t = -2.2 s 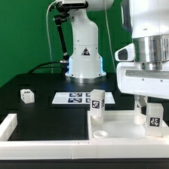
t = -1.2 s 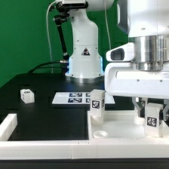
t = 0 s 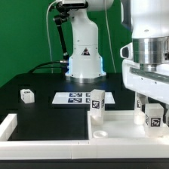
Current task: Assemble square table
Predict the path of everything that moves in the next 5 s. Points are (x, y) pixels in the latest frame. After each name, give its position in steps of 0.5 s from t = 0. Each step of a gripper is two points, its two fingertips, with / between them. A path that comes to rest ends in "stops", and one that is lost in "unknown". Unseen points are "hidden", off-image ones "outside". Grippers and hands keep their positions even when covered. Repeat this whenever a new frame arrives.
white square tabletop: (127, 128) (127, 128) (127, 128) (127, 128) (127, 128) (127, 127) (124, 126) (119, 127) stops
white table leg: (154, 120) (154, 120) (155, 120) (155, 120) (154, 121) (153, 121) (149, 121) (144, 120) stops
gripper: (150, 113)/(165, 121) (142, 115)/outside (143, 118)/outside (148, 118)/(163, 119) (149, 116)/(158, 120) (150, 116)/(153, 120) (146, 115)/(143, 120) (146, 114)/(141, 122) (135, 98)/(129, 107) (132, 96)/(125, 104) (113, 93)/(110, 100)

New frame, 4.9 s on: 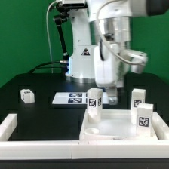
gripper: (123, 96)/(118, 103) (81, 86)/(84, 90) (76, 87)/(88, 90) (54, 89)/(73, 90) (54, 89)/(73, 90) (46, 91)/(67, 91) (28, 92)/(49, 90) (24, 94)/(46, 91) (12, 94)/(33, 92) (22, 99)/(42, 95) (28, 100)/(48, 97)

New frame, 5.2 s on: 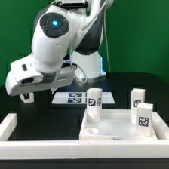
white table leg: (27, 96) (27, 96) (27, 96) (28, 96) (29, 96) (29, 89) (29, 80) (36, 71) (47, 59) (61, 56) (95, 51)
gripper: (28, 98)/(48, 94) (23, 92)/(42, 88) (17, 96)/(36, 92) (20, 97)/(38, 95) (25, 96)/(33, 95) (25, 96)/(33, 95) (23, 76)/(32, 75) (22, 79)/(32, 78) (43, 53)/(54, 52) (44, 60)/(55, 59) (87, 47)/(100, 46)

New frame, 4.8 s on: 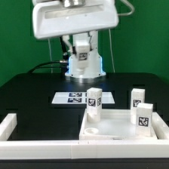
white table leg: (82, 57) (93, 48) (93, 45) (96, 47) (91, 51) (87, 62) (84, 80) (87, 84) (73, 86) (80, 90) (98, 96)
gripper: (73, 55)/(84, 53) (85, 42)/(97, 41) (89, 31)/(102, 30) (87, 40)/(101, 40) (87, 42)/(101, 42) (80, 57)/(94, 57) (78, 74)/(92, 76) (84, 78)/(98, 79) (65, 75)/(79, 76) (88, 88)/(102, 87) (94, 89)/(107, 88)

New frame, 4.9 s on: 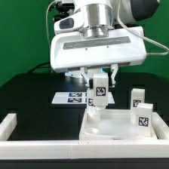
white table leg: (144, 120) (144, 120) (144, 120) (144, 120) (146, 114) stops
white table leg: (101, 94) (89, 105) (90, 111) (92, 114) (97, 115) (98, 115) (98, 115) (99, 116) (101, 117) (101, 117) (100, 117)
white table leg: (95, 105) (95, 105) (95, 105) (96, 105) (88, 105) (86, 105) stops
white table leg: (138, 106) (138, 106) (138, 106) (139, 106) (129, 102) (126, 102) stops
gripper: (94, 89)/(108, 87) (82, 99)/(96, 98) (83, 106)/(96, 105) (86, 108)/(99, 108) (91, 112)/(105, 111) (86, 114)/(111, 112) (84, 114)/(114, 112) (87, 106)/(117, 102) (91, 109)/(120, 103) (93, 111)/(123, 107) (83, 119)/(111, 116)

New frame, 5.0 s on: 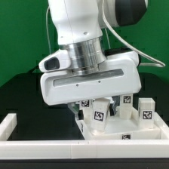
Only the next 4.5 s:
white square tabletop: (116, 125) (117, 125) (126, 127) (127, 128) stops
white table leg: (146, 114) (147, 114) (153, 119) (154, 120) stops
white table leg: (100, 117) (96, 117) (96, 118) (98, 119) (98, 119) (97, 119) (99, 118) (100, 118) (100, 119) (97, 119)
white table leg: (86, 105) (86, 105) (96, 105) hidden (97, 107) stops
white table leg: (126, 102) (127, 102) (140, 106) (140, 107) stops
gripper: (83, 119)/(111, 116) (91, 118)/(103, 118) (93, 117)/(100, 120) (98, 117)/(99, 122) (92, 113)/(111, 117) (85, 115)/(116, 112) (91, 115)/(108, 113) (91, 114)/(99, 115) (93, 113)/(93, 116) (90, 112)/(105, 115)

